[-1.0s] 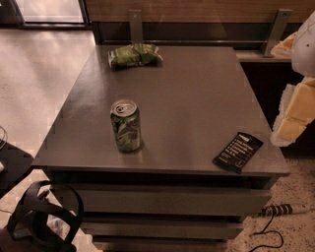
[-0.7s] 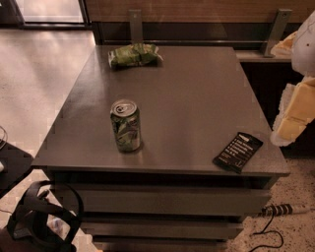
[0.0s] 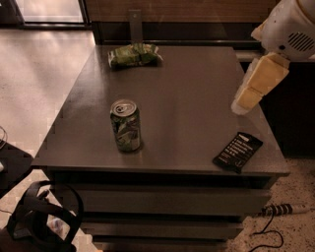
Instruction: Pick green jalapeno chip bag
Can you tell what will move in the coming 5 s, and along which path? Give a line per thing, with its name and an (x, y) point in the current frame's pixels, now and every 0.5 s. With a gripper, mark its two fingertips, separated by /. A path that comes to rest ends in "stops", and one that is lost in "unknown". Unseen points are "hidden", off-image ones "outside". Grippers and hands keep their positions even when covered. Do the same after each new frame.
robot gripper: (237, 110)/(253, 35) (205, 100)/(235, 37) (193, 85)/(232, 27) (192, 70)/(236, 12) (187, 61)/(231, 6) (171, 55)/(210, 7) (156, 53)/(190, 10) (144, 54)/(176, 14) (132, 57)/(163, 19) (129, 63)/(159, 26) (126, 66)/(155, 31)

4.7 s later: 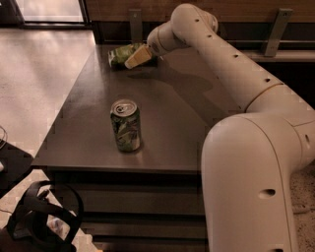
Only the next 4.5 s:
green jalapeno chip bag: (134, 55) (133, 55) (132, 54) (129, 53) (125, 53) (120, 52) (119, 52) (119, 52) (119, 52) (118, 47)
robot gripper: (127, 65)/(158, 29) (126, 66)/(154, 33) (124, 68)/(150, 37) (122, 67)/(144, 41) (120, 63)/(134, 45) (119, 60)/(124, 50) (118, 59)/(121, 51) (118, 59)/(121, 51) (118, 59)/(121, 52) (118, 54)/(120, 47)

